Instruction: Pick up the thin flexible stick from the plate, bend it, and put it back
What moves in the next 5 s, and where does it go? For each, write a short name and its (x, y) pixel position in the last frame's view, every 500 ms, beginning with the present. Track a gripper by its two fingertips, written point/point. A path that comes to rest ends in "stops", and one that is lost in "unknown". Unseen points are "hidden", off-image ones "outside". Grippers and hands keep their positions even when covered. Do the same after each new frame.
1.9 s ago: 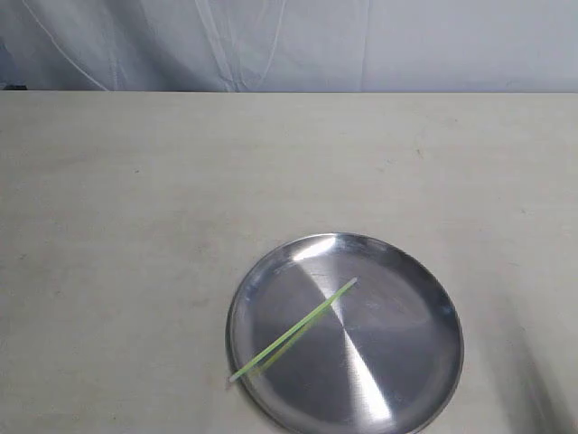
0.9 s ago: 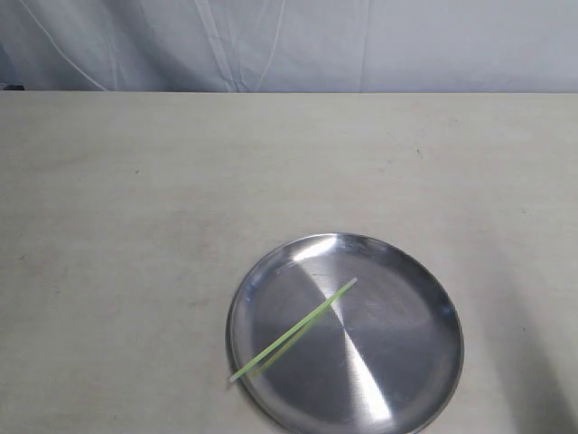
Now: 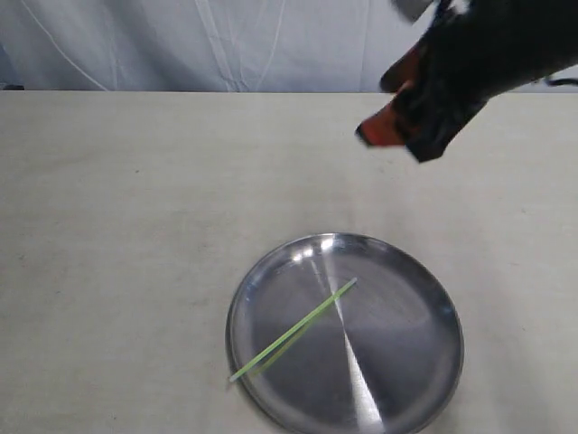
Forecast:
thin green glow stick: (294, 330) (294, 330) (294, 330) (294, 330) (294, 330) (294, 330) (294, 330) (294, 330) (307, 340) (250, 258) (220, 170)
robot's right gripper: (362, 140)/(385, 90) (290, 355)/(272, 287) (318, 351)/(297, 288) (321, 344)/(305, 281) (278, 380)/(269, 312) (254, 390)/(242, 320) (263, 385)/(249, 325) (264, 373)/(256, 341) (260, 358)/(259, 354) (204, 245)/(206, 241) (212, 107)/(218, 108)

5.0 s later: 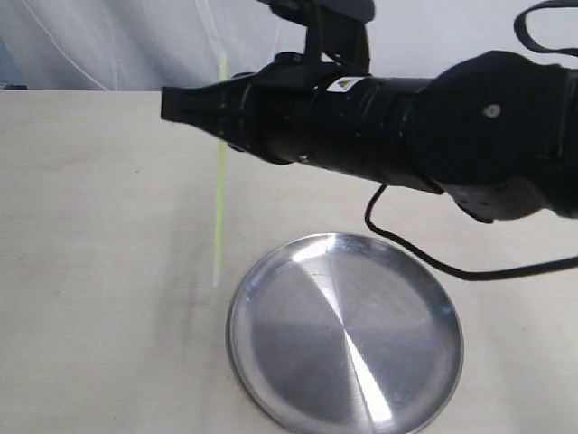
thin green glow stick: (220, 170) (240, 134) (240, 135) (220, 144) (186, 136) (164, 135) (164, 136) (165, 136) (169, 135) (173, 133) (170, 129)
robot's left gripper: outside outside (63, 261)/(64, 261) (137, 243)/(164, 259) (161, 231)/(185, 248) (175, 254)/(177, 257) (181, 248)/(182, 251) (182, 250)/(183, 253) (180, 237)/(182, 240) (176, 224)/(178, 227) (178, 206)/(180, 209)
robot's right gripper: (212, 107)/(218, 108) (255, 50)/(260, 51) (234, 79)/(239, 80) (226, 87)/(232, 89) (166, 63)/(173, 65) (160, 49)/(167, 51) (151, 55)/(158, 55) (153, 69)/(160, 69) (157, 85)/(163, 85) (164, 82)/(170, 82) (168, 81)/(174, 81)

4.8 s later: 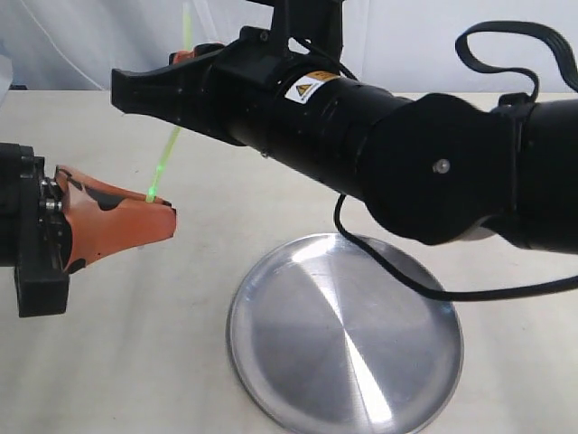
thin green glow stick: (175, 129) (161, 127) (147, 126) (141, 129) (142, 137) (145, 144) (152, 151) (158, 158) (162, 163) (166, 170) (172, 183)
robot's left gripper: (174, 216)/(176, 219) (179, 190)/(181, 193) (137, 129)/(140, 131) (127, 122)/(130, 124) (130, 124)/(133, 126) (132, 126)/(135, 127) (140, 132)/(142, 133) (154, 143)/(157, 145) (156, 143)/(159, 145) (160, 149)/(162, 151) (162, 158)/(164, 159)
robot's right gripper: (166, 81)/(172, 81) (167, 99)/(173, 99) (161, 134)/(166, 133) (156, 146)/(162, 146) (152, 165)/(158, 164) (151, 179)/(157, 177) (151, 188)/(157, 186) (152, 198)/(157, 195) (156, 201)/(161, 198) (164, 210)/(168, 206) (171, 218)/(174, 214)

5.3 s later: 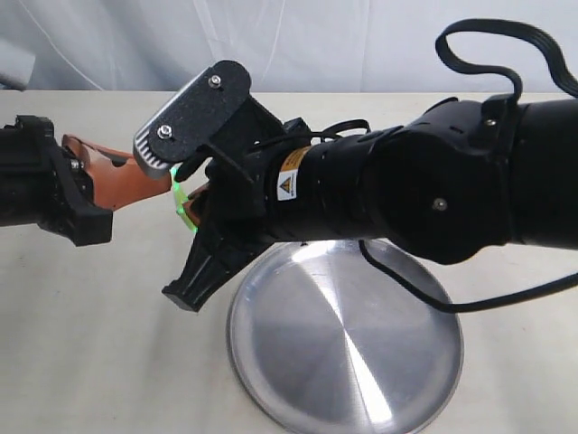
thin green glow stick: (178, 193) (181, 201) (187, 218) (195, 230) hidden hidden hidden (223, 357) (246, 333) (390, 241) (344, 300)
robot's left gripper: (171, 172)/(173, 173) (173, 178)/(174, 179) (175, 193)/(177, 195) (177, 203)/(178, 204) (179, 211)/(181, 213) (180, 216)/(181, 218) (180, 217)/(181, 218) (159, 188)/(182, 194) (119, 182)/(125, 182) (104, 194)/(105, 194) (108, 203)/(108, 203)
robot's right gripper: (178, 227)/(181, 223) (181, 233)/(184, 228) (188, 245)/(190, 239) (193, 251)/(194, 245) (196, 256)/(196, 250) (197, 256)/(196, 250) (191, 256)/(190, 250) (187, 293)/(187, 287) (224, 262)/(226, 257) (397, 196)/(401, 195) (356, 261)/(396, 242)

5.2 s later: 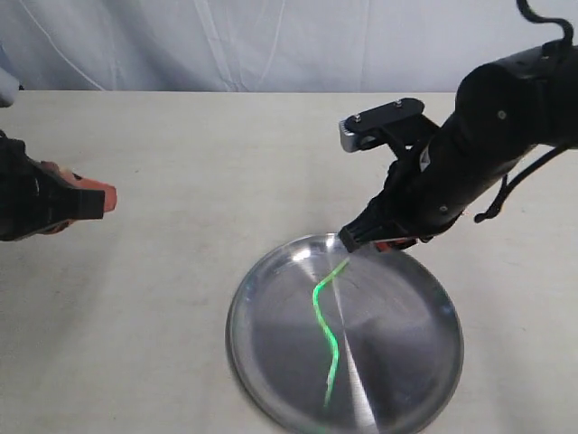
robot's left gripper: (115, 198)/(116, 198) outside outside outside outside outside outside outside outside outside outside
robot's right gripper: (372, 245)/(397, 232) (553, 54)/(554, 54) outside outside outside stops

